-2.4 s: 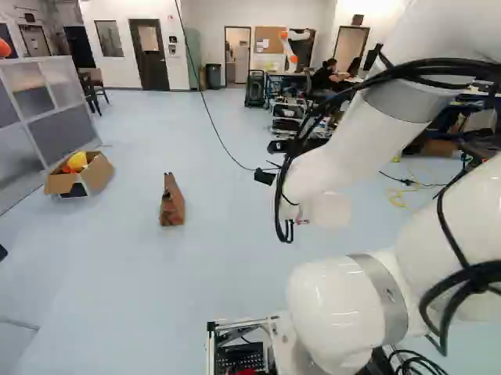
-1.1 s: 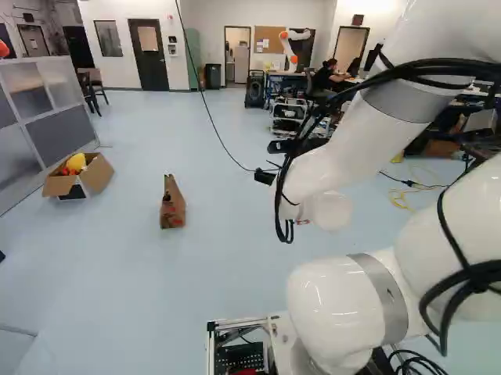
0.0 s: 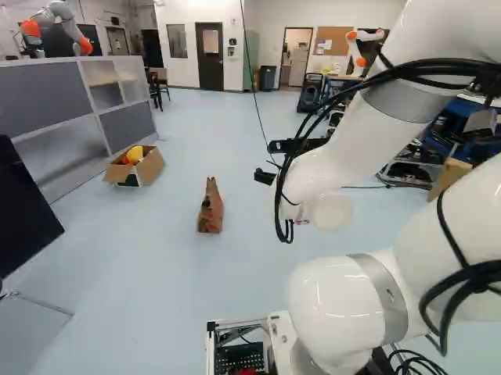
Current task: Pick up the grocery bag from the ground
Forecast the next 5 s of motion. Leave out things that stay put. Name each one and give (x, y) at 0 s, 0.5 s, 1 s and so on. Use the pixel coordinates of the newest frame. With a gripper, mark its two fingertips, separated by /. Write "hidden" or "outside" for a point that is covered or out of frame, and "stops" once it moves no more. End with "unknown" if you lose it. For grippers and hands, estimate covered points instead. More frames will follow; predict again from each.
brown paper grocery bag: (211, 209) (234, 218) (249, 235) (252, 253) stops
robot's right gripper: (258, 171)/(292, 169) (258, 171)/(292, 169) (258, 171)/(292, 169) (258, 171)/(292, 169) (257, 168)/(290, 167) (254, 169)/(285, 167) (250, 173)/(279, 170) (249, 189)/(275, 186) (248, 201)/(273, 198) (248, 212)/(272, 209) (248, 220)/(270, 216)

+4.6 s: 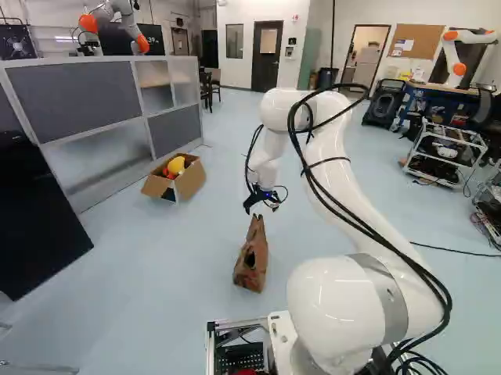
brown paper grocery bag: (252, 256) (252, 256) (252, 256) (252, 257) (252, 259) (251, 260) (252, 258) (253, 254) (255, 251) (256, 245) (256, 236)
robot's right gripper: (248, 214)/(271, 211) (248, 221)/(270, 218) (247, 229)/(269, 225) (247, 236)/(268, 232) (251, 237)/(264, 235) (257, 237)/(258, 237) (257, 233)/(258, 233) (259, 228)/(259, 228) (260, 223)/(261, 223) (262, 217)/(263, 216) (263, 209)/(264, 209)

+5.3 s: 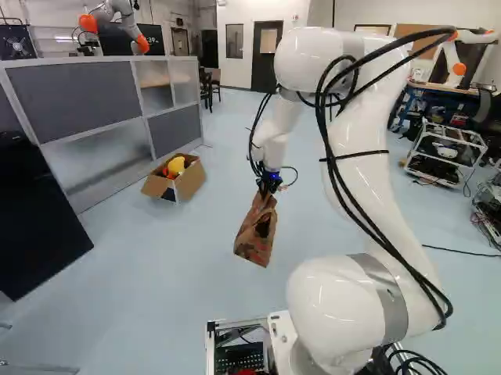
brown paper grocery bag: (257, 231) (257, 221) (257, 214) (257, 212) (257, 209) (256, 204) (255, 199) (260, 197) (265, 196) stops
robot's right gripper: (264, 202)/(265, 202) (265, 192)/(266, 192) (266, 184)/(267, 184) (266, 184)/(267, 183) (266, 182)/(267, 182) (266, 180)/(267, 180) (267, 176)/(268, 176) (268, 172)/(270, 172) (271, 170)/(272, 170) stops

